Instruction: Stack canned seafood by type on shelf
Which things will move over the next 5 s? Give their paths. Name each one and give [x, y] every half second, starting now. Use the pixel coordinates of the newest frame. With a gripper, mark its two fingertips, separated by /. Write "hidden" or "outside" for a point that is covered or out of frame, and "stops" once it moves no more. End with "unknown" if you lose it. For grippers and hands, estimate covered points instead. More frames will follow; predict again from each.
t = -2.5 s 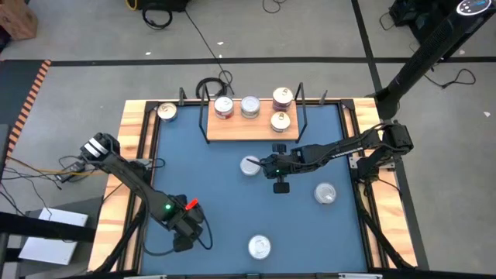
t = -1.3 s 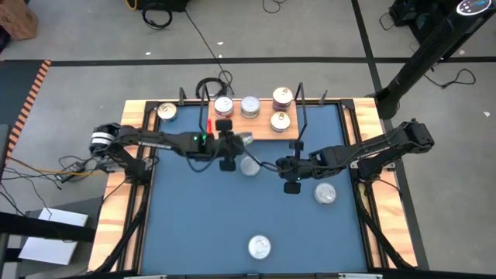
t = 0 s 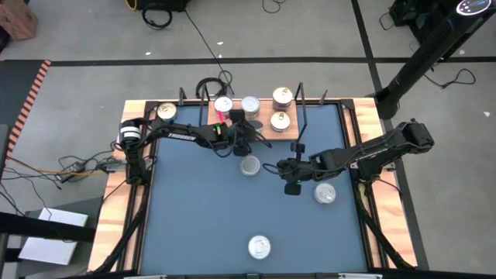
robot's left gripper: [248, 122]/[249, 132] [248, 122]/[249, 132] [251, 122]/[252, 132] [247, 126]/[249, 136] [245, 132]/[247, 139] [235, 141]/[237, 146] [235, 147]/[236, 152] [235, 147]/[236, 152] [236, 150]/[237, 155] stops
robot's right gripper: [281, 167]/[281, 167] [266, 155]/[266, 154] [266, 138]/[267, 137] [267, 136]/[267, 136] [266, 133]/[266, 133] [262, 137]/[262, 137] [262, 135]/[262, 135] [256, 133]/[256, 133] [273, 156]/[273, 155] [309, 193]/[311, 189] [311, 195]/[316, 191]

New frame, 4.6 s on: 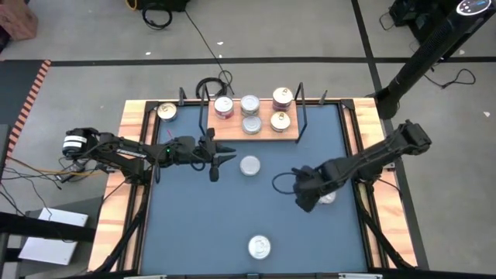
silver can with pink label: [325, 193] [325, 193] [326, 190] [307, 191] [274, 195] [265, 196] [259, 197] stops
robot's left gripper: [236, 151]/[236, 155] [235, 153]/[236, 157] [234, 154]/[235, 158] [235, 154]/[235, 158] [234, 154]/[235, 158] [234, 154]/[235, 158] [235, 155]/[235, 160] [235, 174]/[234, 180] [247, 182]/[242, 193] [257, 188]/[251, 201] [261, 188]/[255, 201]
robot's right gripper: [311, 195]/[314, 191] [311, 195]/[316, 191] [315, 195]/[318, 193] [305, 193]/[305, 193] [275, 198]/[275, 198] [263, 198]/[263, 198] [264, 191]/[264, 191] [270, 189]/[271, 184] [284, 189]/[285, 187] [289, 179]/[289, 179] [291, 177]/[291, 177]

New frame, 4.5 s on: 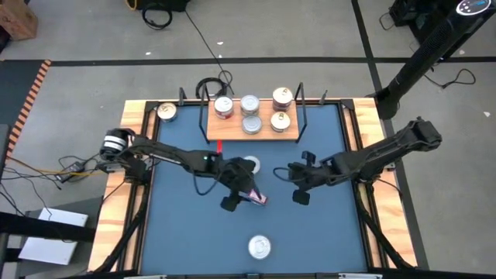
silver can with pink label: [257, 198] [258, 198] [258, 198] [257, 193] [245, 170] [233, 147] [228, 136] [228, 128] [225, 123] stops
plain silver can: [250, 165] [250, 165] [250, 165] [250, 164] [251, 159] [252, 154] stops
robot's left gripper: [257, 188]/[251, 201] [261, 188]/[255, 201] [260, 190]/[254, 202] [259, 192]/[255, 199] [251, 161]/[249, 169] [233, 144]/[235, 152] [226, 133]/[228, 140] [228, 124]/[229, 131] [225, 121]/[227, 128] [228, 123]/[229, 134] [235, 146]/[236, 149]

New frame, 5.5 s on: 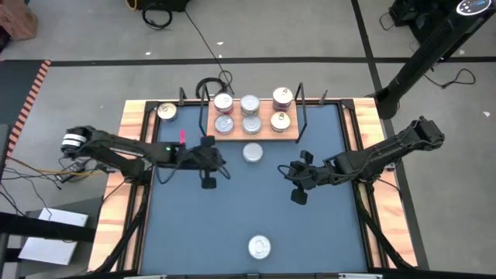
gold-lidded can: [167, 112] [167, 112] hidden hidden [167, 112] [167, 112] [167, 112] [167, 115] [166, 125] [165, 136] [162, 142]
robot's left gripper: [227, 163]/[227, 163] [185, 127]/[185, 127] [171, 121]/[171, 121] [168, 117]/[168, 117] [169, 113]/[169, 113] [170, 112]/[170, 112] [171, 113]/[171, 113] [173, 119]/[173, 119] [172, 129]/[172, 129] [172, 140]/[172, 140] [166, 147]/[166, 147]

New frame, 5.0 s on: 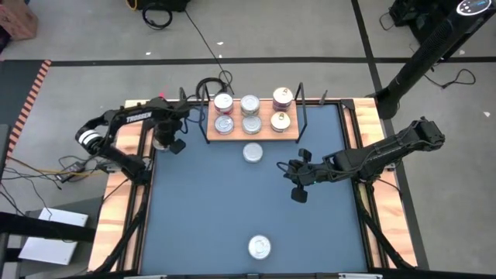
robot's left gripper: [166, 147]/[166, 147] [165, 154]/[166, 154] [164, 151]/[164, 151] [164, 156]/[164, 156] [154, 148]/[155, 148] [163, 143]/[163, 143] [162, 134]/[162, 134] [165, 141]/[165, 142] [161, 152]/[161, 152] [165, 149]/[165, 149] [167, 155]/[167, 155]

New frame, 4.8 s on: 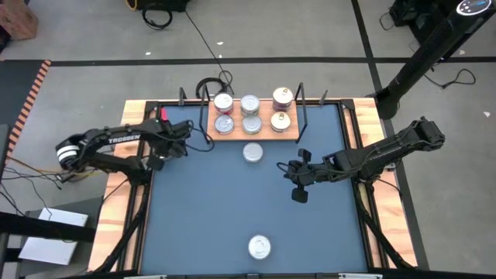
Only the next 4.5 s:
gold-lidded can: hidden hidden hidden [182, 175] [187, 180] [194, 184] [208, 191] [230, 200] [241, 206] [243, 208]
robot's left gripper: [166, 152]/[166, 152] [170, 159]/[170, 160] [174, 166]/[173, 166] [179, 171]/[179, 171] [184, 170]/[183, 171] [177, 179]/[176, 179] [196, 188]/[196, 188] [222, 191]/[222, 191] [233, 195]/[233, 195] [234, 192]/[234, 192]
robot's right gripper: [285, 177]/[285, 177] [285, 177]/[285, 177] [285, 178]/[285, 178] [285, 179]/[285, 179] [286, 179]/[286, 179] [286, 179]/[286, 179] [286, 180]/[286, 180] [285, 181]/[286, 181] [269, 191]/[269, 190] [250, 198]/[250, 194]

